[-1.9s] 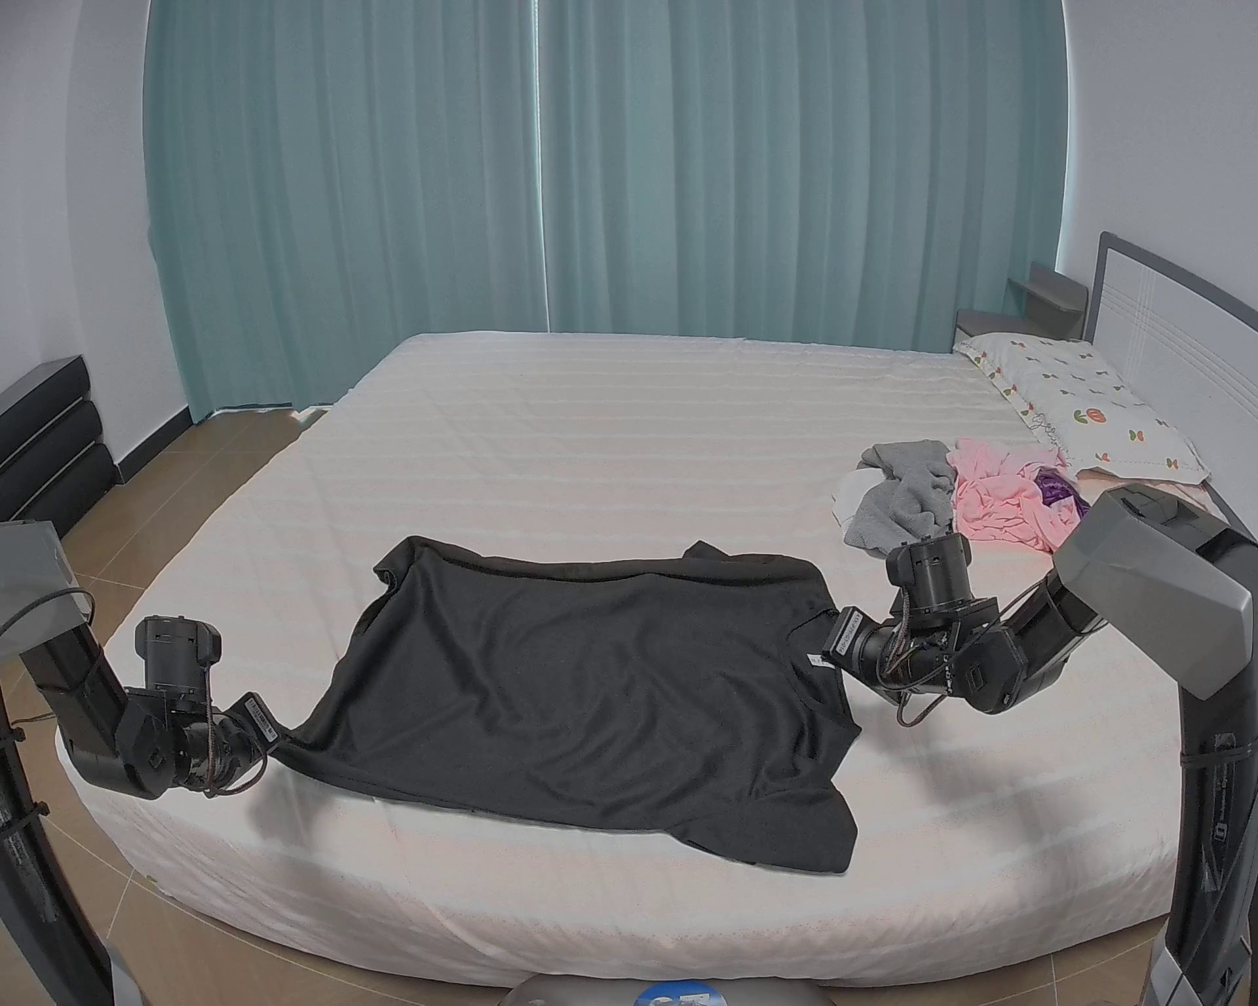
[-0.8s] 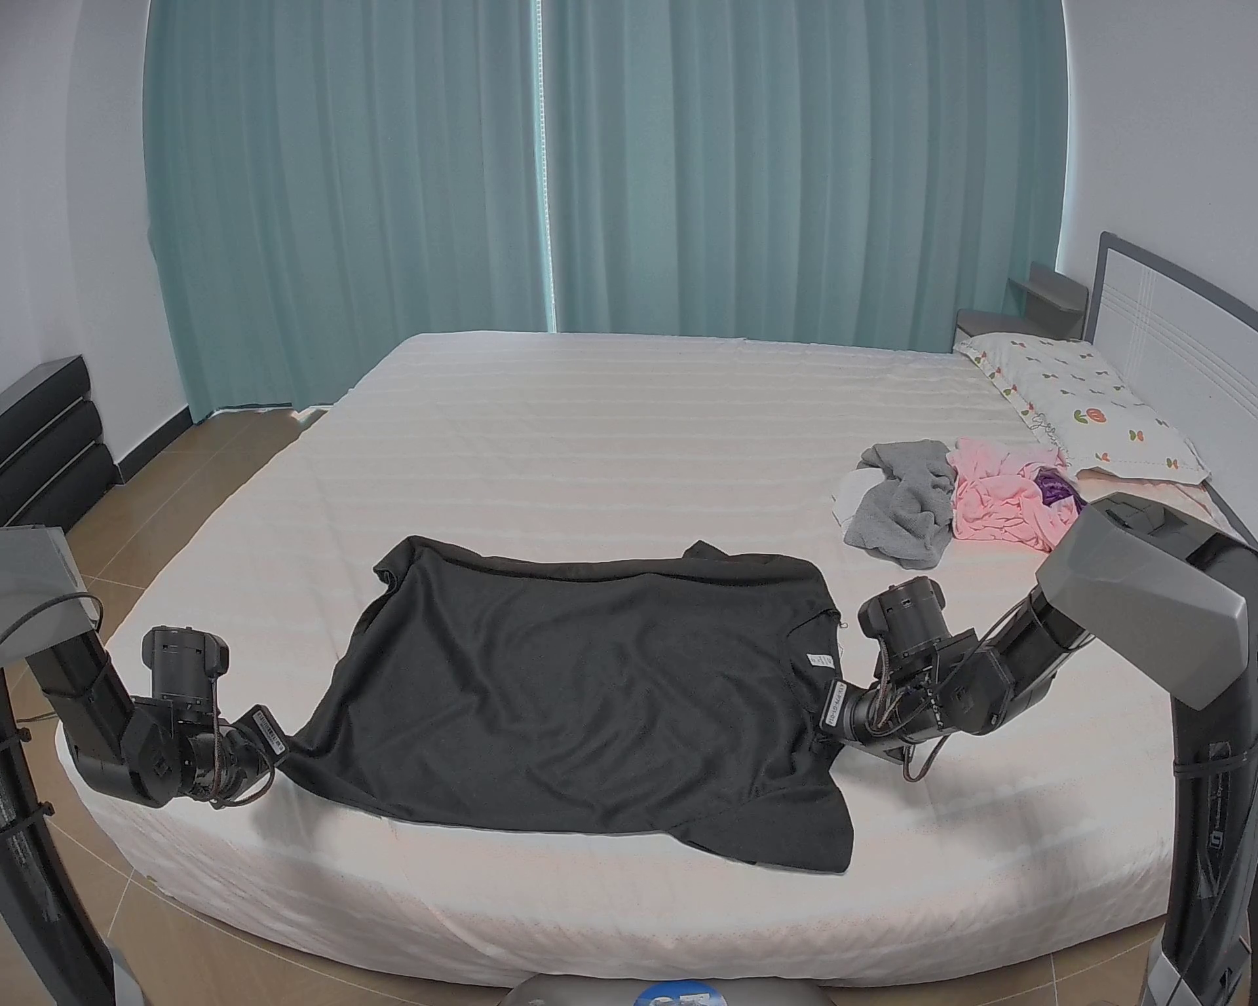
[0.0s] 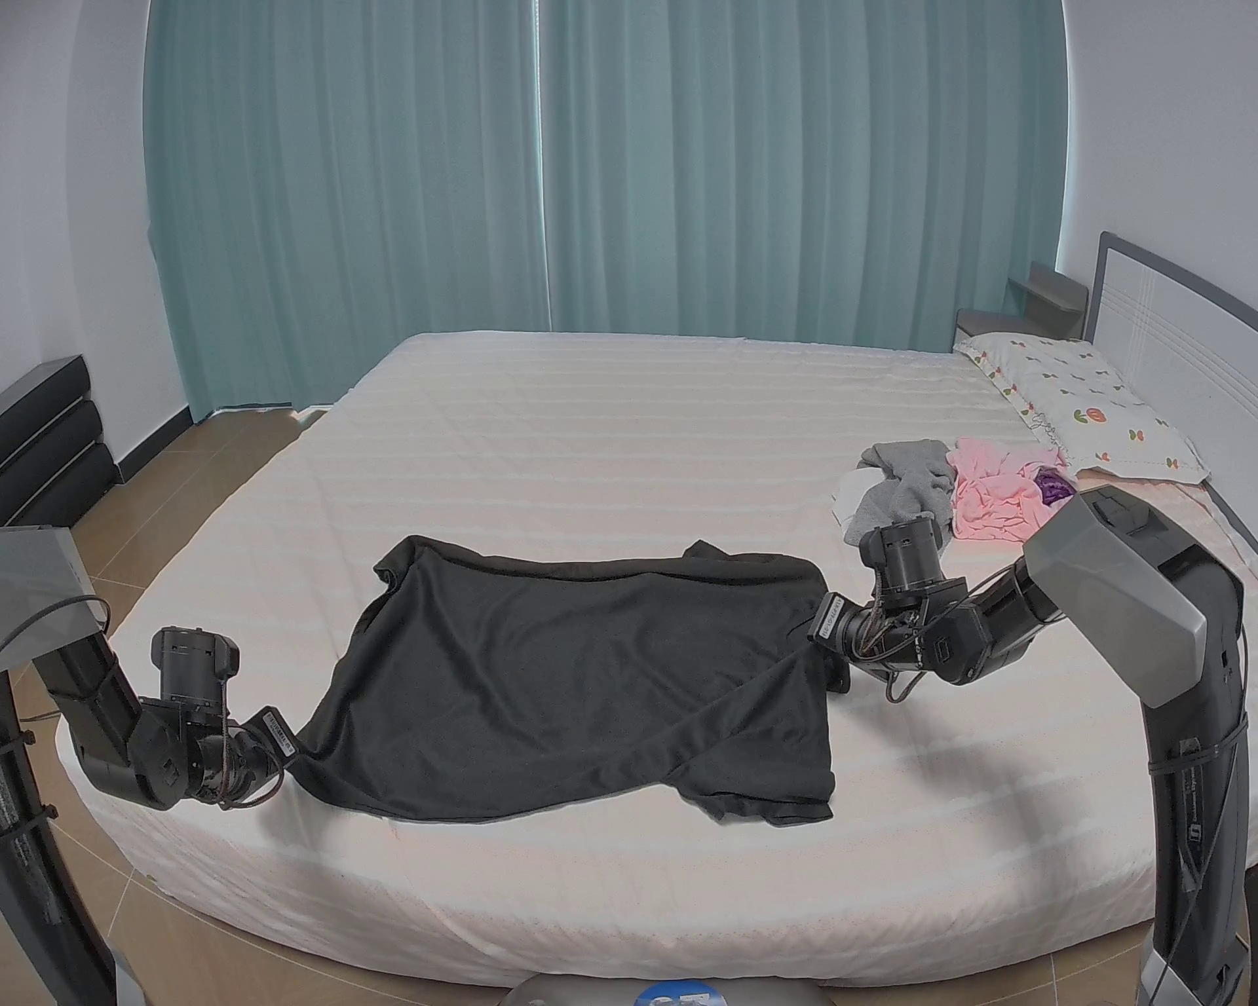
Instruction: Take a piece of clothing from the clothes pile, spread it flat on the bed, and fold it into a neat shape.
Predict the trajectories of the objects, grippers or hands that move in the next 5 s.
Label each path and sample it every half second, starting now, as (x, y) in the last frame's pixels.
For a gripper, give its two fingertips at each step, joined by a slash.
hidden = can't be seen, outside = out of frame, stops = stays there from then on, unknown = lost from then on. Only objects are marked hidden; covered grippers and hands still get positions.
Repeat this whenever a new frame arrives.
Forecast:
black T-shirt: (584, 688) (584, 688) (584, 688) (584, 688) (585, 689) (594, 699) (607, 716) (605, 734) (608, 739) (609, 741) (622, 742)
robot's left gripper: (282, 757)/(286, 754) (283, 760)/(287, 757) (283, 764)/(287, 761) (286, 768)/(290, 765) (286, 768)/(290, 765) (281, 768)/(285, 765) (273, 790)/(277, 789) (268, 831)/(273, 830) (248, 842)/(314, 829) (235, 805)/(310, 781) (233, 793)/(307, 764)
robot's right gripper: (820, 639)/(826, 642) (795, 637)/(859, 674) (811, 746)/(878, 778) (793, 766)/(863, 794) (798, 783)/(822, 791) (872, 808)/(876, 809) (920, 866)/(923, 867) (917, 902)/(921, 903) (870, 880)/(938, 889) (884, 815)/(948, 841) (889, 816)/(950, 844)

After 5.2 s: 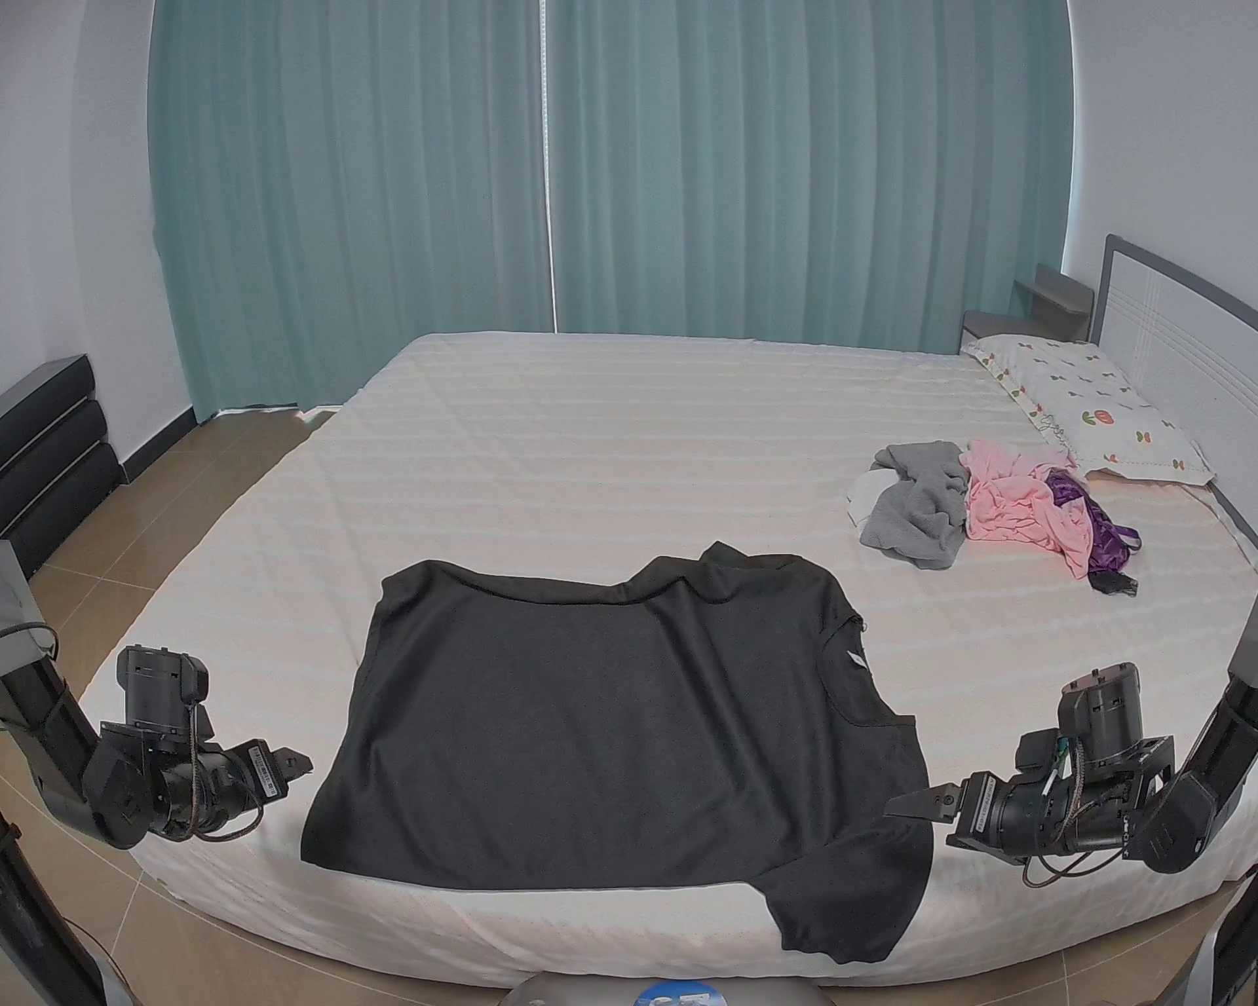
black T-shirt: (631, 743) (646, 750) (655, 762) stops
robot's left gripper: (233, 793)/(307, 764) (237, 791)/(310, 761) (243, 787)/(314, 753) (245, 770)/(316, 733) (297, 671)/(364, 629) (375, 594)/(438, 554) (389, 616)/(449, 579) (399, 594)/(410, 587) (383, 565)/(387, 563) stops
robot's right gripper: (890, 809)/(950, 839) (891, 811)/(950, 842) (891, 812)/(950, 843) (890, 810)/(950, 841) (890, 808)/(950, 839) (889, 810)/(949, 840) (888, 814)/(948, 844) (881, 797)/(940, 830) (845, 677)/(900, 724) (833, 591)/(885, 640) (836, 578)/(886, 625)

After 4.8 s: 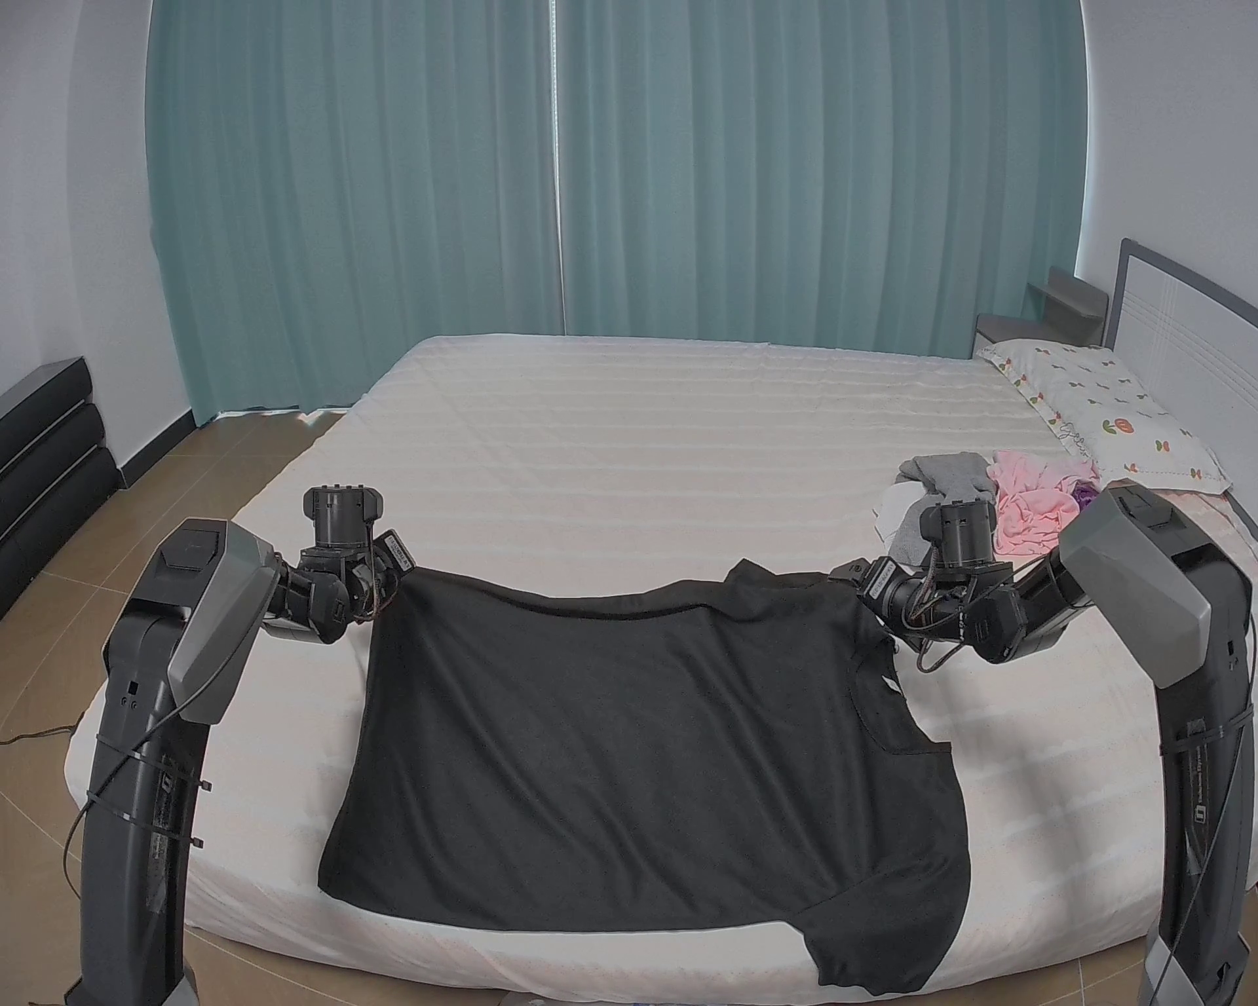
black T-shirt: (653, 768) (653, 768) (653, 768) (655, 759) (659, 747) (662, 735) (662, 738) (662, 741) (662, 743) (662, 743) (662, 729)
robot's left gripper: (377, 562)/(381, 560) (378, 571)/(381, 569) (378, 572)/(381, 569) (381, 571)/(384, 568) (382, 547)/(385, 545) (395, 549)/(398, 547) (389, 566)/(416, 549) (352, 599)/(408, 556) (328, 675)/(388, 623) (321, 785)/(387, 730) (321, 791)/(386, 735)
robot's right gripper: (836, 578)/(887, 626) (832, 569)/(883, 614) (835, 562)/(887, 602) (850, 602)/(852, 605) (893, 544)/(895, 546) (890, 555)/(893, 557) (866, 562)/(897, 592) (884, 556)/(931, 605) (894, 626)/(945, 677) (911, 759)/(964, 800) (911, 777)/(964, 817)

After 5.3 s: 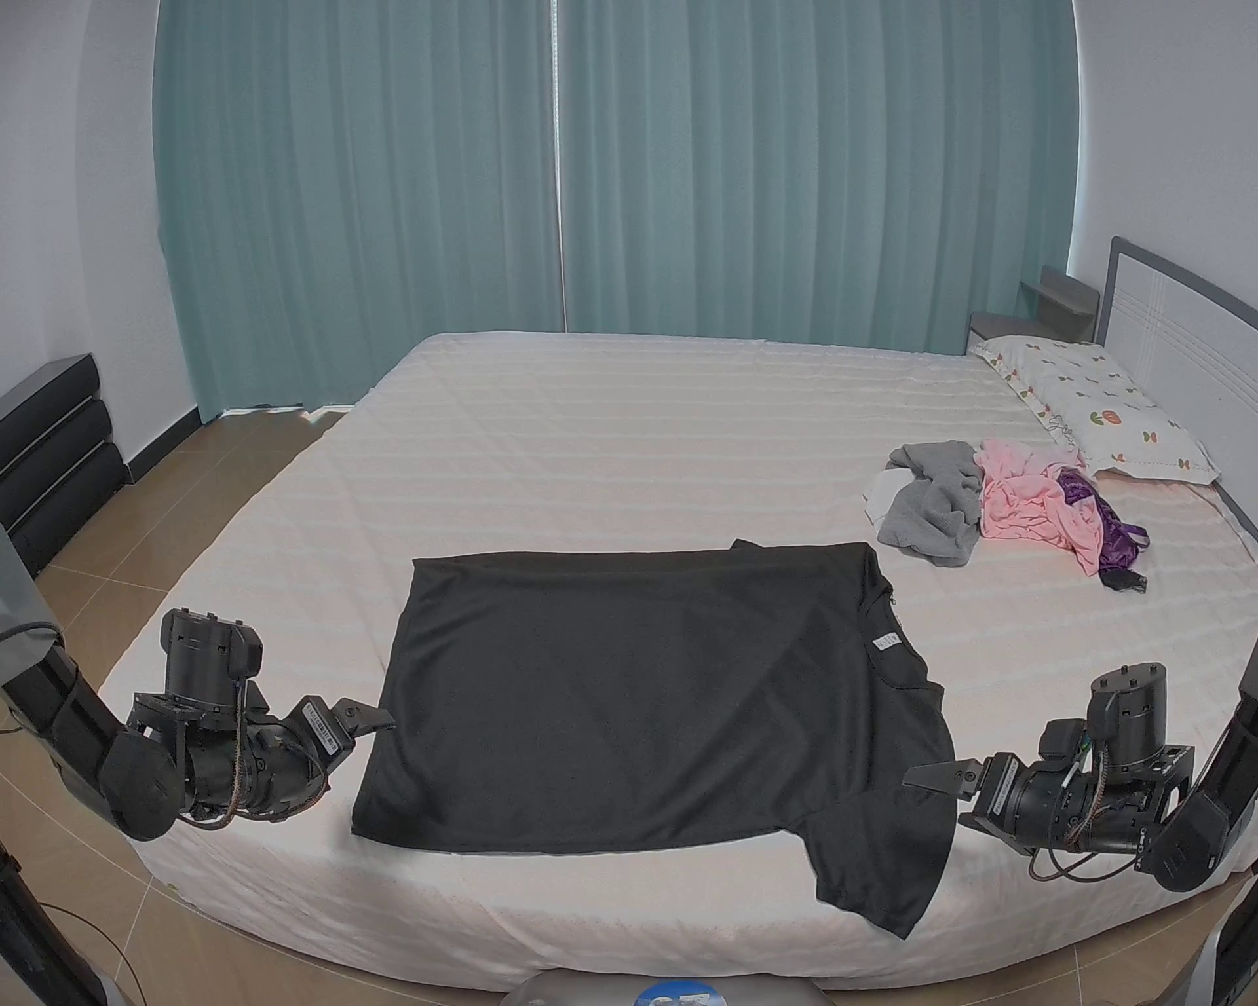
robot's left gripper: (327, 782)/(388, 721) (336, 785)/(399, 725) (351, 800)/(412, 739) (350, 812)/(407, 752) (351, 817)/(408, 760) (315, 825)/(378, 775) (311, 822)/(368, 777) (320, 819)/(325, 817) (316, 822)/(320, 820) (316, 835)/(377, 790) (326, 818)/(381, 765)

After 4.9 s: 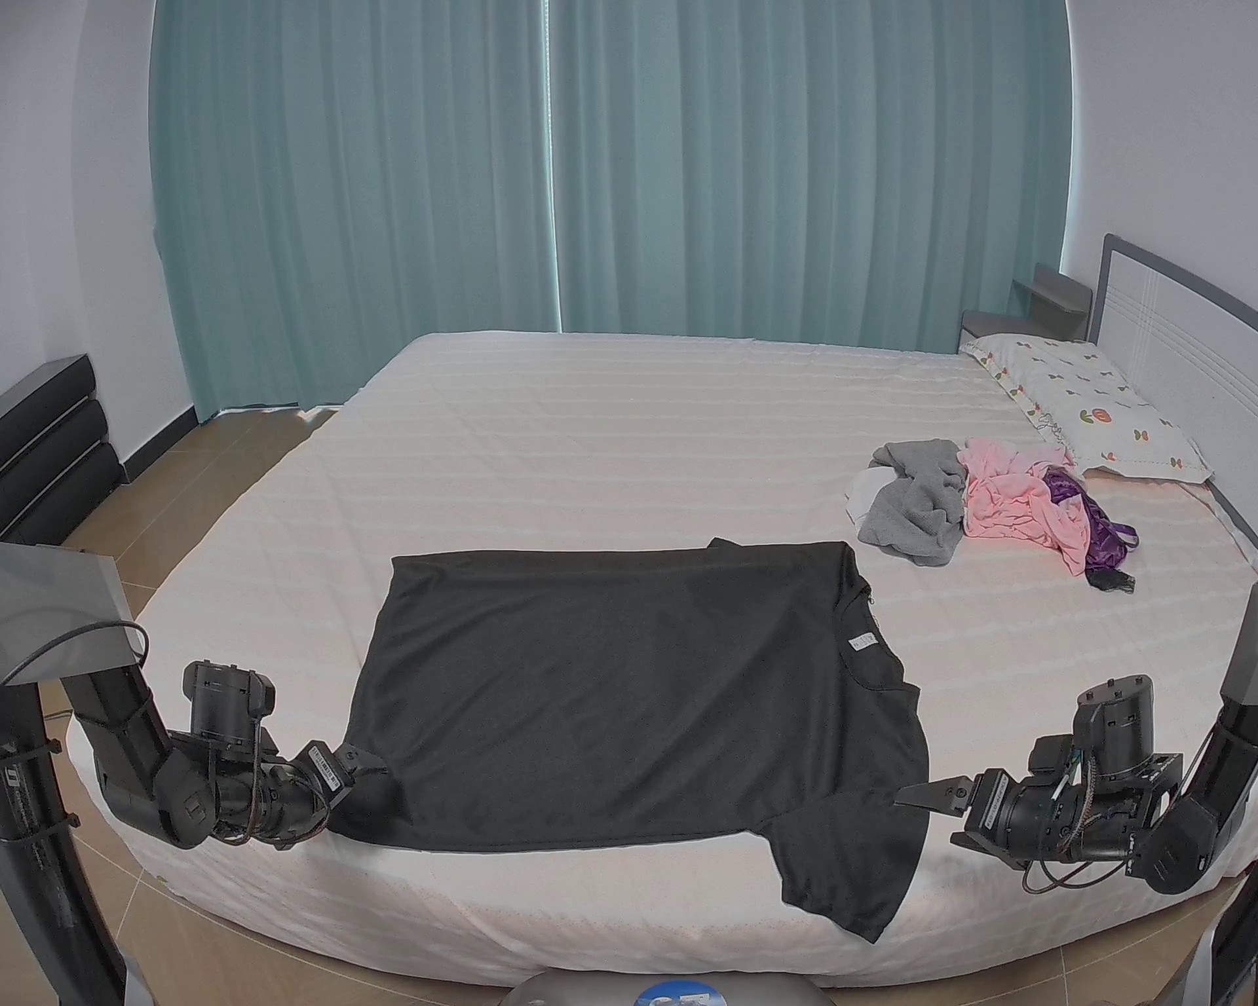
robot's left gripper: (326, 819)/(381, 766) (327, 822)/(385, 770) (331, 809)/(335, 806) stops
robot's right gripper: (902, 797)/(955, 836) (902, 797)/(955, 837) (903, 798)/(957, 837) (899, 794)/(954, 835) (887, 756)/(941, 799) (912, 752)/(915, 754) (907, 733)/(910, 735) (891, 711)/(942, 750) (911, 791)/(958, 814) (883, 810)/(932, 827) (866, 799)/(914, 819)

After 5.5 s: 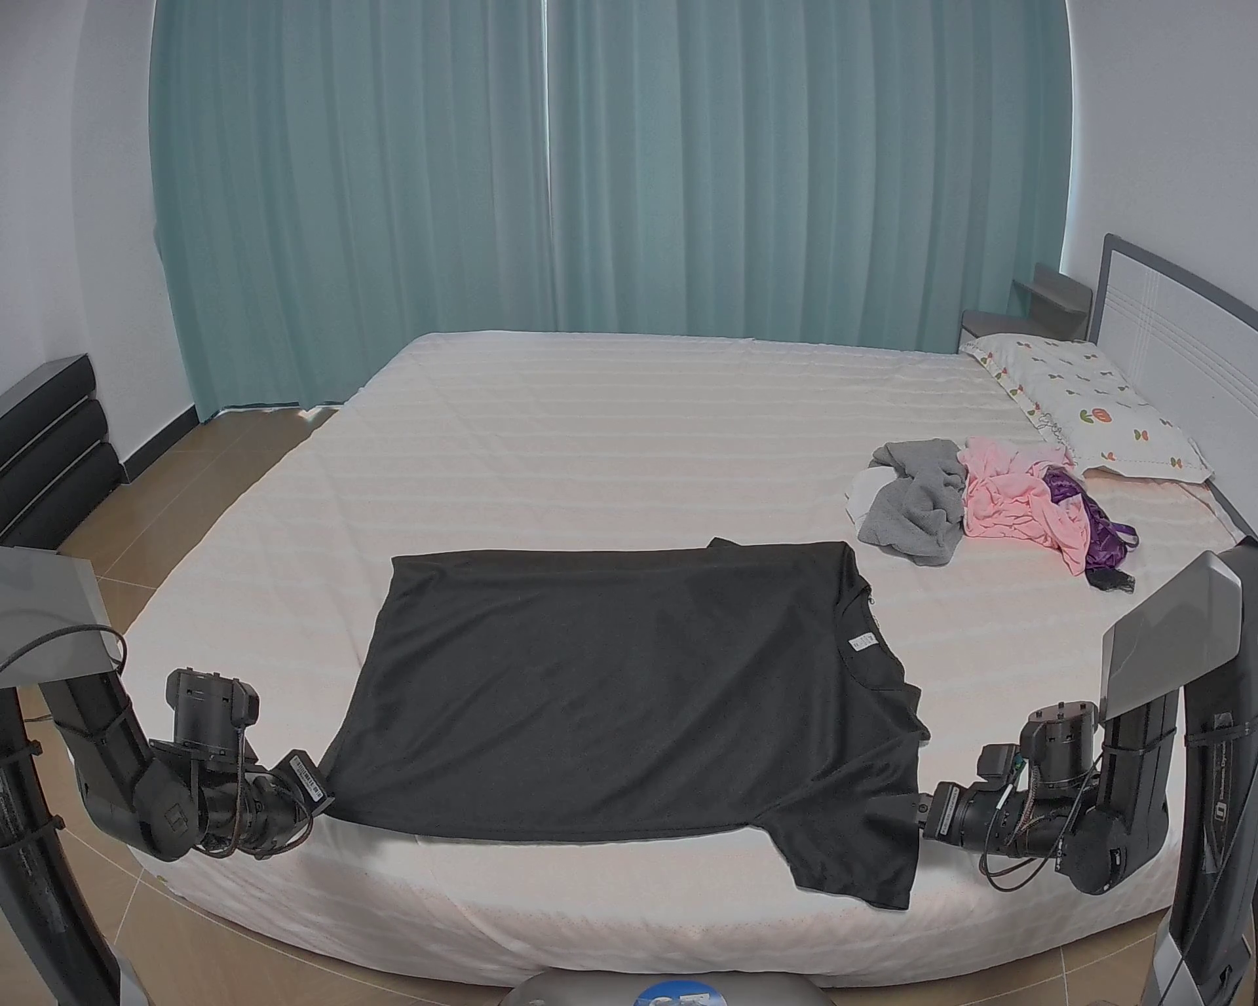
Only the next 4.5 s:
black T-shirt: (637, 701) (638, 701) (639, 702) (637, 706) (637, 723) (637, 749) (637, 773) (637, 790) (635, 794) (644, 753)
robot's left gripper: (326, 803)/(330, 800) (326, 803)/(329, 799) (318, 802)/(322, 799) (306, 803)/(310, 801) (292, 821)/(296, 819) (280, 855)/(285, 854) (261, 881)/(267, 882) (253, 905)/(258, 906) (245, 902)/(251, 902) (242, 793)/(247, 792)
robot's right gripper: (871, 804)/(912, 820) (907, 816)/(910, 817) (931, 817)/(934, 818) (948, 828)/(950, 829) (964, 845)/(967, 845) (977, 875)/(980, 875) (994, 899)/(997, 899) (999, 903)/(1002, 903) (1007, 912)/(1010, 911) (1007, 844)/(1009, 844)

